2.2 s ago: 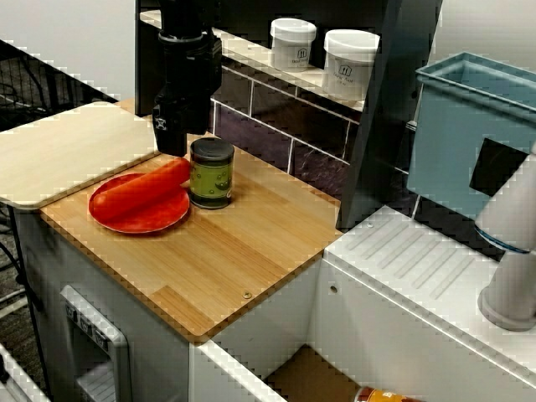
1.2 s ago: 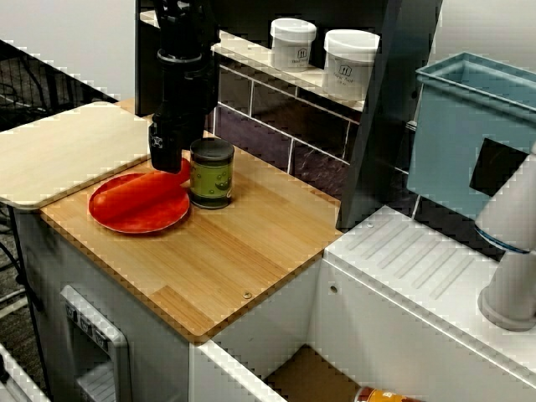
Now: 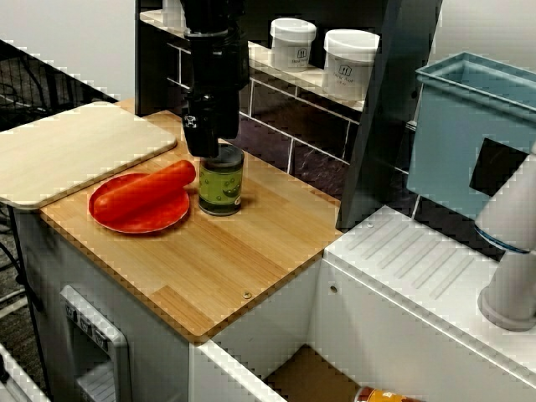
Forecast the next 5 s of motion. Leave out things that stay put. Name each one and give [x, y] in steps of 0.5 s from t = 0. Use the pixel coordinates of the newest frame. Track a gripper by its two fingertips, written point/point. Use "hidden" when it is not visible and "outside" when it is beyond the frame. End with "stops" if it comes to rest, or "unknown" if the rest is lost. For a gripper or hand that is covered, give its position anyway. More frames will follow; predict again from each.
green can: [221, 179] [221, 179] [221, 179] [221, 179] [226, 178] [233, 187] [246, 200] [275, 218] [310, 258] [328, 324] [332, 371]
black robot gripper: [204, 155]/[227, 137] [200, 155]/[224, 137] [193, 155]/[219, 137] [187, 154]/[214, 137] [188, 162]/[217, 146] [192, 179]/[221, 161] [199, 198]/[229, 179] [219, 224]/[250, 206] [234, 270]/[265, 253] [231, 264]/[260, 247] [209, 211]/[232, 195]

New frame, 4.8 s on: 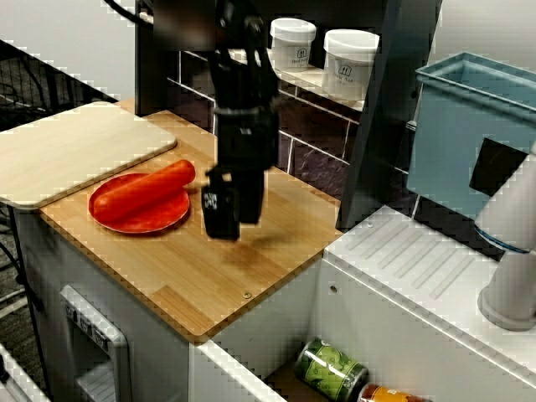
red toy sausage: [144, 190] [144, 190] [144, 190] [144, 190] [144, 190] [144, 190] [142, 189] [140, 185] [140, 164] [116, 139] [85, 126]
black robot gripper: [223, 238]/[250, 222] [187, 183]/[202, 166] [151, 180]/[141, 159] [126, 184]/[102, 157] [130, 187]/[100, 161] [142, 198]/[113, 173] [133, 211]/[107, 188] [119, 213]/[97, 192] [118, 193]/[95, 173] [95, 168]/[73, 150] [68, 154]/[44, 137]

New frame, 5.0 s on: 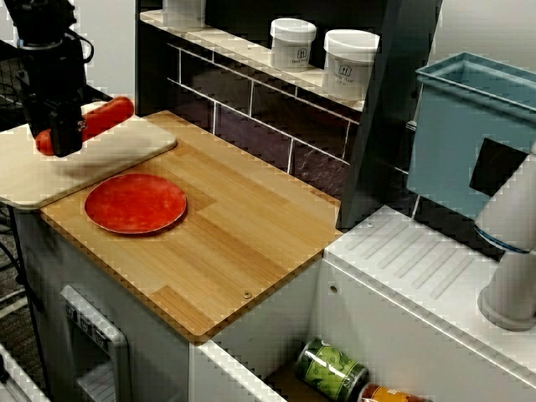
black robot gripper: [68, 154]/[44, 137] [60, 153]/[36, 137] [62, 158]/[34, 142] [63, 162]/[32, 146] [59, 165]/[28, 147] [45, 168]/[17, 149] [18, 173]/[0, 154] [0, 185]/[0, 165] [0, 187]/[0, 167] [15, 174]/[8, 155] [40, 151]/[22, 134]

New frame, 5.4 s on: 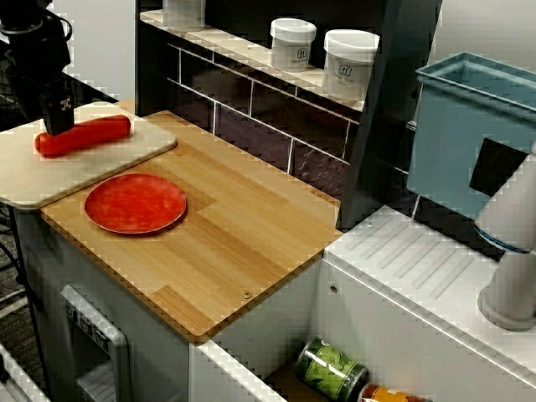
red toy sausage: [83, 136] [83, 136] [83, 136] [83, 136] [83, 136] [84, 135] [92, 131] [100, 126] [119, 129] [127, 151] [133, 173]
black robot gripper: [60, 132]/[33, 117] [92, 129]/[66, 113] [111, 127]/[85, 111] [109, 131]/[83, 115] [106, 139]/[80, 122] [99, 139]/[79, 125] [106, 135]/[88, 121] [112, 131]/[96, 117] [129, 136]/[116, 120] [137, 157]/[125, 140] [143, 180]/[132, 162]

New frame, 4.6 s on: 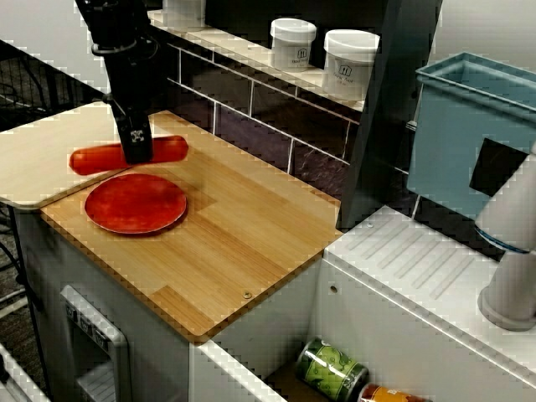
red toy sausage: [129, 155] [134, 173] [136, 178] [129, 192] stops
black robot gripper: [139, 162]/[127, 144] [144, 181]/[133, 163] [146, 186]/[135, 167] [140, 200]/[129, 181] [139, 208]/[127, 187] [143, 201]/[131, 181] [137, 205]/[126, 184] [135, 202]/[123, 180] [141, 179]/[129, 157] [148, 153]/[135, 130] [149, 149]/[135, 126]

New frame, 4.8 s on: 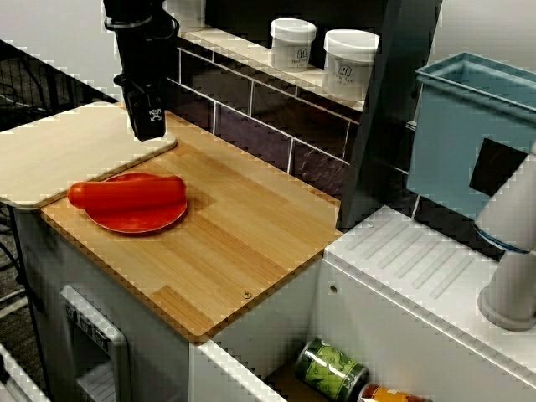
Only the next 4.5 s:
red toy sausage: [127, 193] [127, 193] [127, 193] [127, 193] [125, 191] [128, 158] [152, 119] [187, 111] [220, 140] [246, 175]
black robot gripper: [151, 138]/[137, 116] [147, 165]/[132, 142] [145, 187]/[130, 163] [145, 210]/[130, 182] [145, 212]/[130, 187] [150, 178]/[136, 157] [175, 140]/[160, 120] [211, 133]/[193, 113] [242, 162]/[224, 142] [268, 199]/[249, 178]

